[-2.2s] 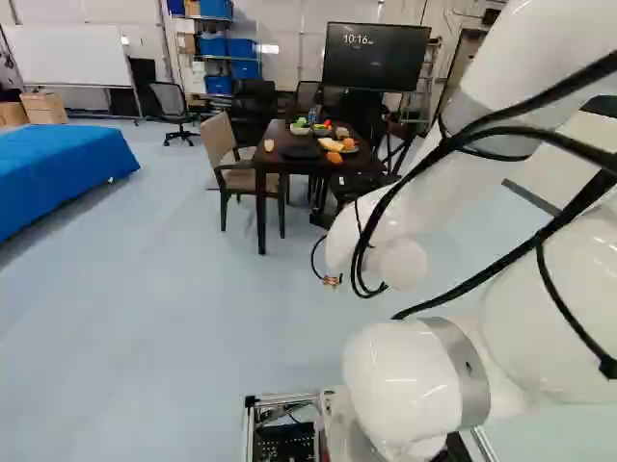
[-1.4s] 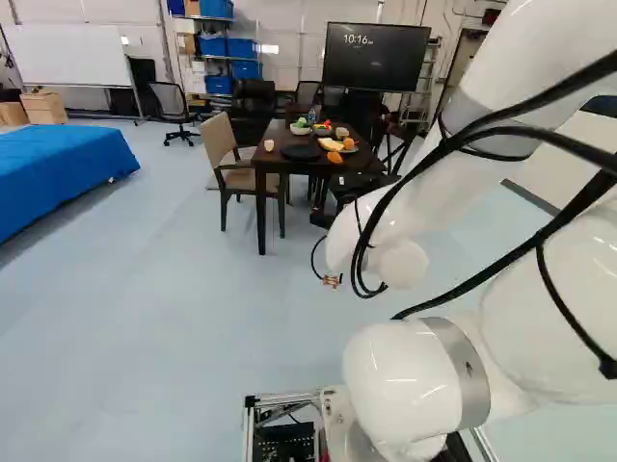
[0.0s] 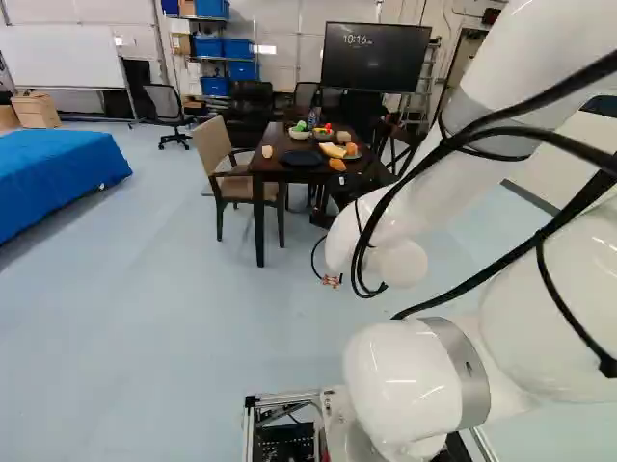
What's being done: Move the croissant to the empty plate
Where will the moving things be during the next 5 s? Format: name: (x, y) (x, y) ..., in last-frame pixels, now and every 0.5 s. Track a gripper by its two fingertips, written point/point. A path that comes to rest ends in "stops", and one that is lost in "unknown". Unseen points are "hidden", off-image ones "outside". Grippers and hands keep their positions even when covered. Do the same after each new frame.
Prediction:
golden croissant: (337, 165) (337, 171) (328, 178) (332, 187) (339, 196) (346, 207) stops
robot's right gripper: (319, 212)/(360, 211) (319, 212)/(360, 211) (319, 212)/(360, 211) (319, 212)/(360, 211) (319, 212)/(360, 211) (319, 212)/(360, 211) (319, 212)/(360, 211) (319, 205)/(360, 205) (324, 201)/(364, 202) (330, 202)/(369, 204) (335, 203)/(373, 203)

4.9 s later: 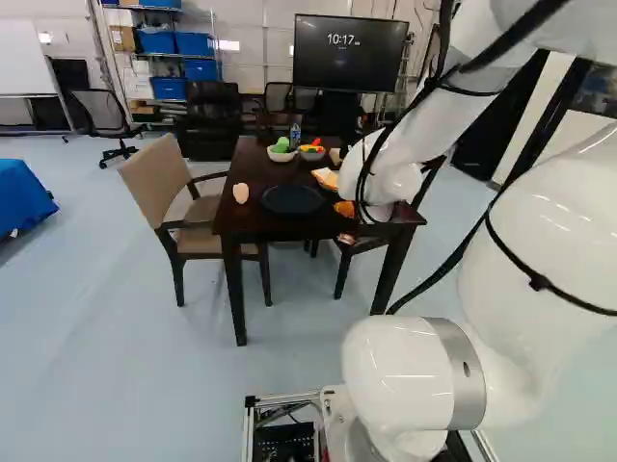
robot's right gripper: (335, 202)/(373, 203) (336, 203)/(372, 200) (336, 204)/(373, 199) (336, 204)/(372, 197) (337, 205)/(373, 198) (334, 209)/(368, 202) (335, 213)/(368, 207) (333, 212)/(366, 205) (335, 212)/(365, 206) (337, 210)/(360, 206) (340, 211)/(357, 207)

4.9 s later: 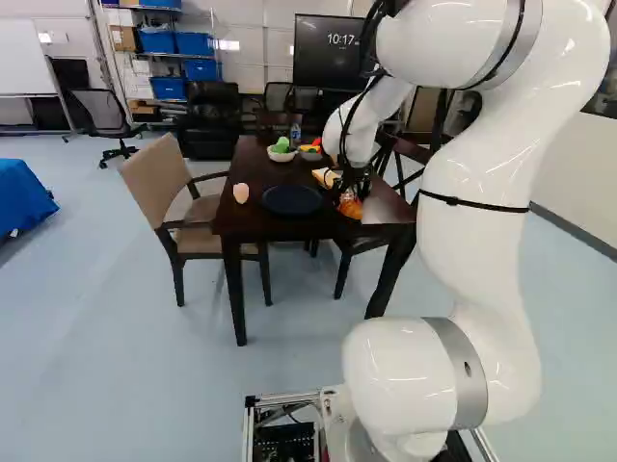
golden croissant: (350, 208) (350, 207) (343, 199) (336, 192) (323, 181) (310, 177) (305, 184) (298, 192) (294, 197) stops
robot's right gripper: (340, 211)/(357, 207) (340, 209)/(357, 205) (337, 202)/(355, 198) (327, 195)/(344, 190) (312, 183)/(330, 179) (299, 178)/(317, 174) (297, 186)/(314, 182) (288, 194)/(305, 190) (283, 194)/(309, 188) (281, 193)/(312, 185) (281, 185)/(313, 178)

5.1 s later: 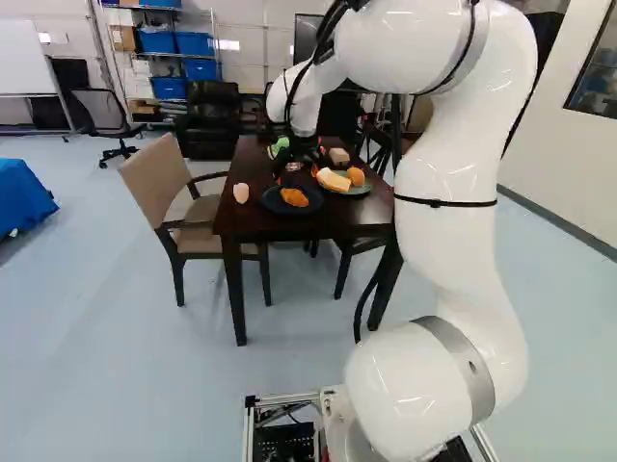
robot's right gripper: (281, 184)/(314, 177) (285, 181)/(319, 173) (286, 177)/(321, 170) (287, 178)/(322, 171) (287, 180)/(322, 173) (289, 183)/(324, 177) (292, 188)/(328, 183) (298, 194)/(334, 190) (305, 200)/(342, 197) (311, 205)/(350, 204) (315, 209)/(356, 209)

